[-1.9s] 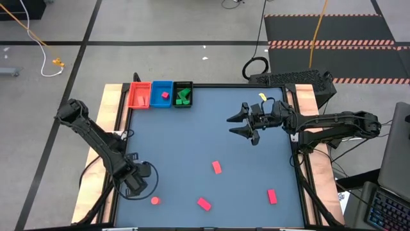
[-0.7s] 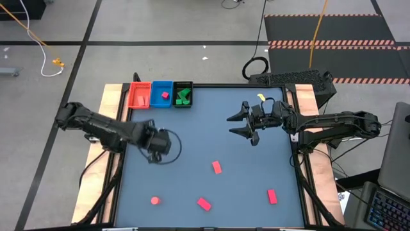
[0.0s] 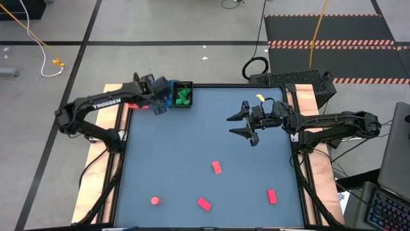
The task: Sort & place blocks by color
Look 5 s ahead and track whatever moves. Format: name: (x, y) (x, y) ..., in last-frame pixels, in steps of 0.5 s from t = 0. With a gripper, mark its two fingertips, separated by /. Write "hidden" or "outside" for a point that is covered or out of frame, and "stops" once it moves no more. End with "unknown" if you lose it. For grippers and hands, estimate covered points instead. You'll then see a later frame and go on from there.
robot's left gripper: (157, 90)/(159, 96) (155, 84)/(157, 92) (160, 93)/(163, 103) (160, 144)/(163, 150) (167, 182)/(168, 188) (173, 207)/(174, 214) (163, 198)/(164, 205) (157, 196)/(159, 206) (154, 194)/(156, 209) (156, 195)/(157, 206) (155, 193)/(156, 199)

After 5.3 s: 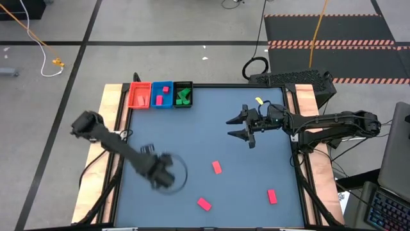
robot's left gripper: (155, 163)/(157, 168) (138, 103)/(142, 107) (137, 83)/(141, 86) (135, 86)/(140, 90) (139, 87)/(144, 91) (137, 96)/(142, 101) (141, 94)/(147, 96) (138, 90)/(142, 92) (140, 92)/(140, 92) (151, 91)/(151, 91) (137, 83)/(137, 83)

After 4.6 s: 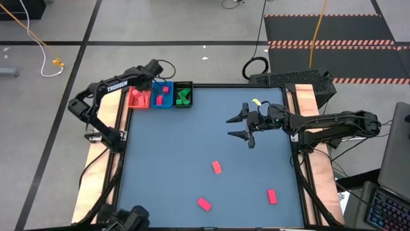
robot's left gripper: (145, 86)/(145, 86) (137, 84)/(137, 84) (138, 93)/(138, 93) (136, 92)/(136, 92) (135, 100)/(136, 100) (131, 101)/(131, 101) (135, 104)/(135, 104) (136, 97)/(137, 97) (140, 94)/(141, 95) (138, 98)/(140, 100) (151, 89)/(153, 91)

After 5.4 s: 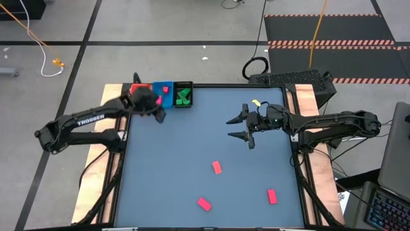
robot's left gripper: (162, 107)/(164, 109) (147, 118)/(149, 120) (140, 114)/(142, 115) (139, 109)/(142, 110) (142, 110)/(144, 111) (157, 111)/(159, 112) (185, 120)/(186, 123) (177, 122)/(178, 128) (177, 120)/(179, 129) (176, 118)/(177, 128) (176, 117)/(176, 127)
robot's right gripper: (228, 134)/(226, 123) (228, 133)/(226, 123) (228, 133)/(226, 123) (228, 133)/(226, 122) (228, 133)/(226, 122) (228, 133)/(226, 122) (223, 126)/(226, 117) (216, 150)/(219, 141) (214, 165)/(218, 157) (214, 172)/(219, 165) (211, 168)/(217, 161)

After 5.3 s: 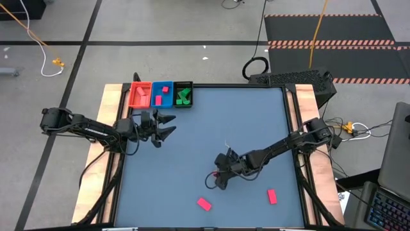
red rectangular block: (218, 171) hidden (222, 171) (222, 171) (222, 170) (223, 169) (218, 165) (211, 156) (203, 148) (197, 140) (198, 139)
robot's left gripper: (176, 117)/(176, 127) (176, 118)/(177, 128) (177, 119)/(177, 129) (177, 120)/(177, 130) (177, 120)/(177, 130) (177, 120)/(177, 131) (177, 120)/(177, 131) (175, 116)/(176, 127) (176, 120)/(179, 133) (186, 130)/(189, 143) (194, 134)/(195, 148)
robot's right gripper: (214, 174)/(217, 167) (217, 170)/(219, 160) (224, 182)/(224, 171) (217, 181)/(222, 166) (220, 177)/(228, 166) (221, 174)/(226, 164) (222, 174)/(224, 169) (201, 142)/(203, 137) (195, 136)/(195, 131) (198, 143)/(197, 138) (198, 142)/(197, 136)

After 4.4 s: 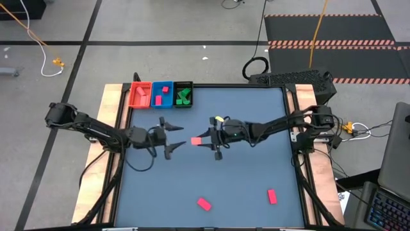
red rectangular block: (197, 141) (198, 139) (197, 138) (197, 138) (197, 137) (197, 137) (186, 125) (159, 96) hidden hidden hidden
robot's left gripper: (183, 129)/(186, 142) (194, 135)/(195, 148) (194, 132)/(196, 146) (195, 134)/(196, 145) (196, 137)/(196, 144) (196, 137)/(196, 143) (188, 121)/(191, 126) (157, 92)/(162, 94) (142, 92)/(147, 92) (143, 93)/(153, 95) (142, 97)/(153, 99)
robot's right gripper: (197, 144)/(196, 139) (198, 142)/(197, 136) (198, 142)/(197, 136) (198, 142)/(197, 136) (198, 142)/(197, 137) (198, 143)/(197, 133) (201, 141)/(201, 130) (201, 138)/(202, 127) stops

